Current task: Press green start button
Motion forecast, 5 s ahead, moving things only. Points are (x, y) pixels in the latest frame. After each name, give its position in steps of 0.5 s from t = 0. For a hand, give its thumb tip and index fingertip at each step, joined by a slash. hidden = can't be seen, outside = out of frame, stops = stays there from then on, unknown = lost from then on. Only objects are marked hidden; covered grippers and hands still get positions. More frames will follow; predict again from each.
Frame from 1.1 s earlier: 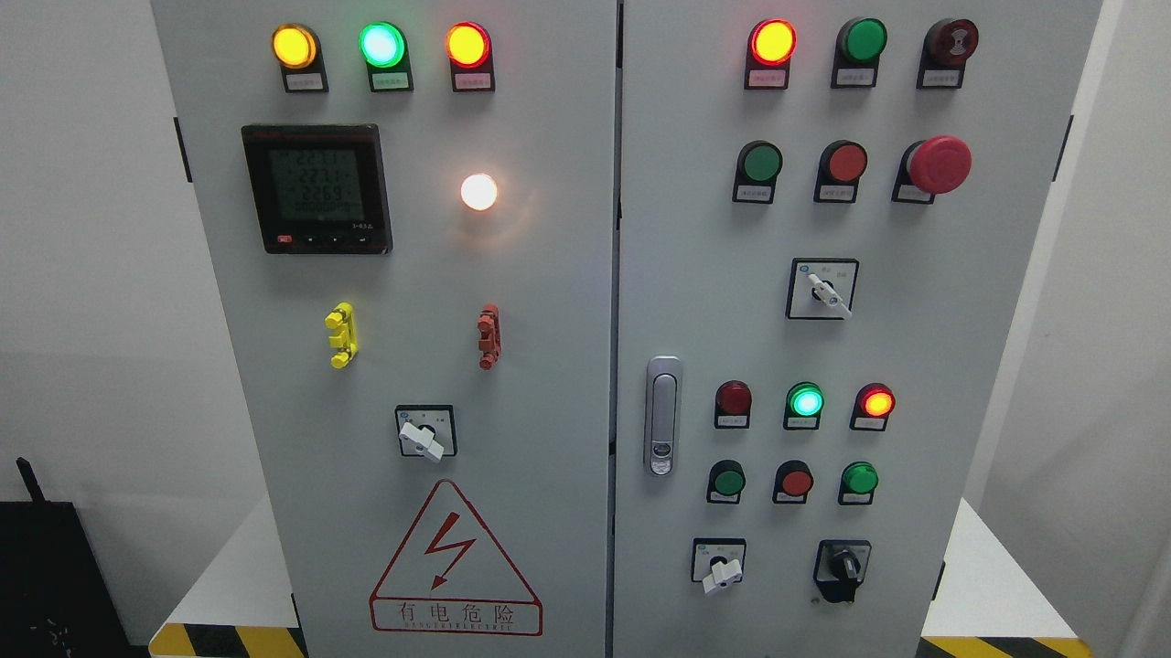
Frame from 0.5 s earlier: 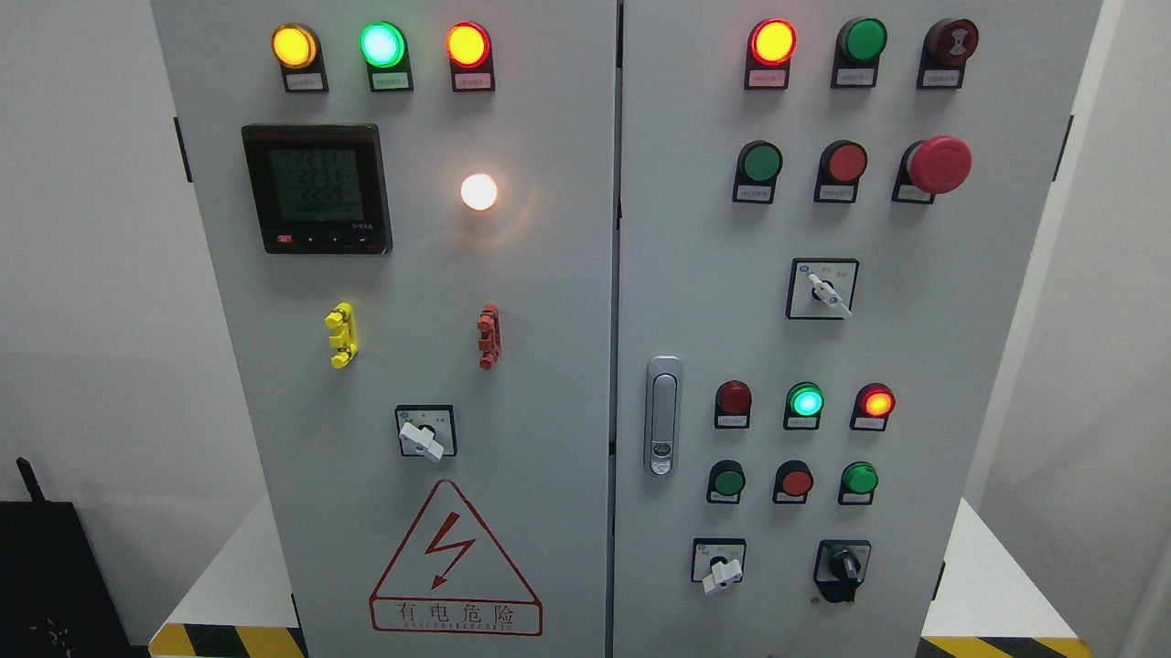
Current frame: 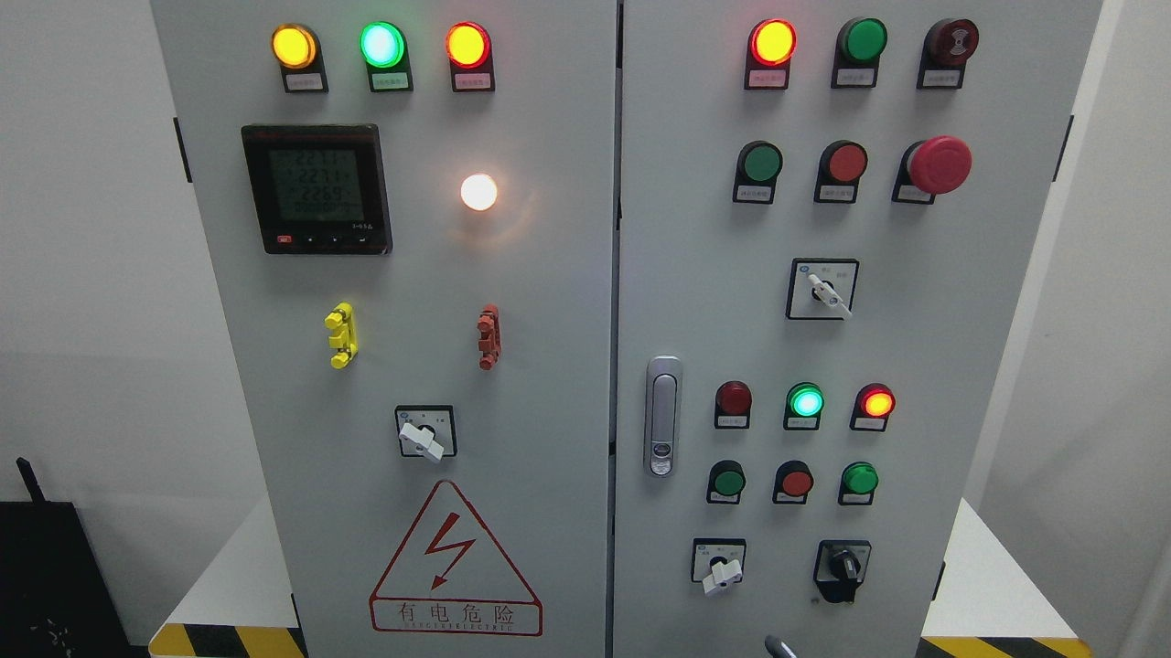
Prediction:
robot hand: (747, 656)/(768, 642) (741, 656)/(767, 605) (739, 656)/(772, 578) (736, 656)/(772, 549) (728, 639)/(769, 530) (721, 624)/(761, 517) (714, 610)/(751, 506) (707, 596)/(741, 494) (699, 589)/(732, 488) stops

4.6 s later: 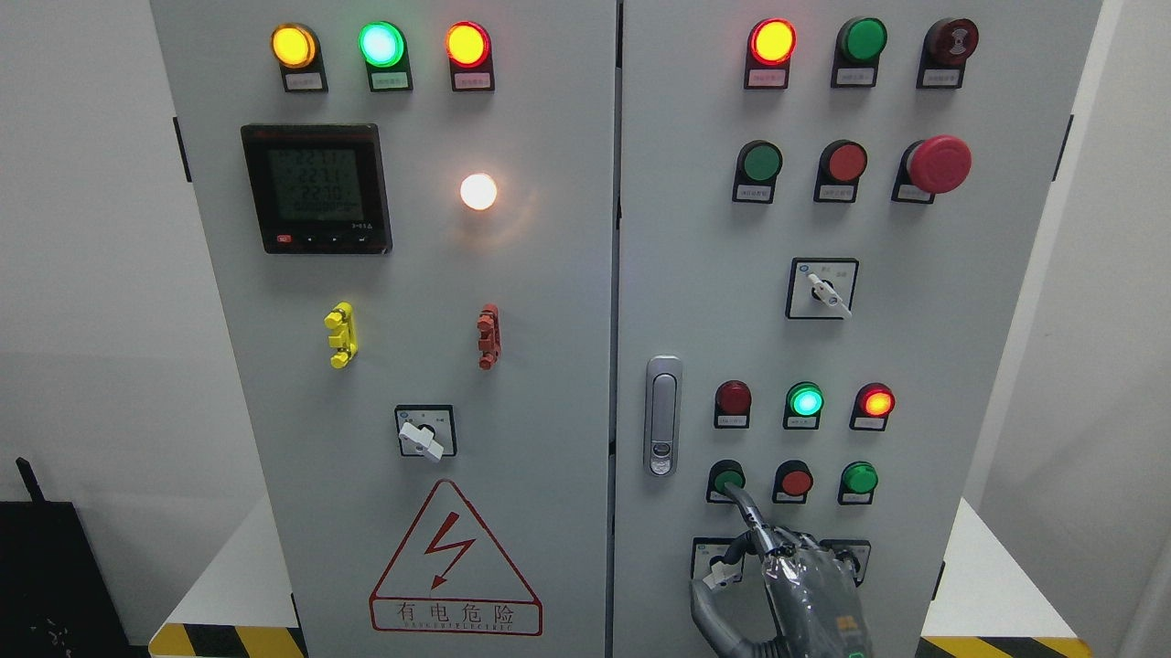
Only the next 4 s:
robot hand: (697, 583)/(728, 484) (697, 581)/(727, 483) (697, 580)/(725, 481) (704, 586)/(733, 488) (726, 600)/(755, 506) (758, 609)/(787, 520) (778, 628)/(804, 536) (779, 644)/(793, 546) (778, 653)/(781, 550)

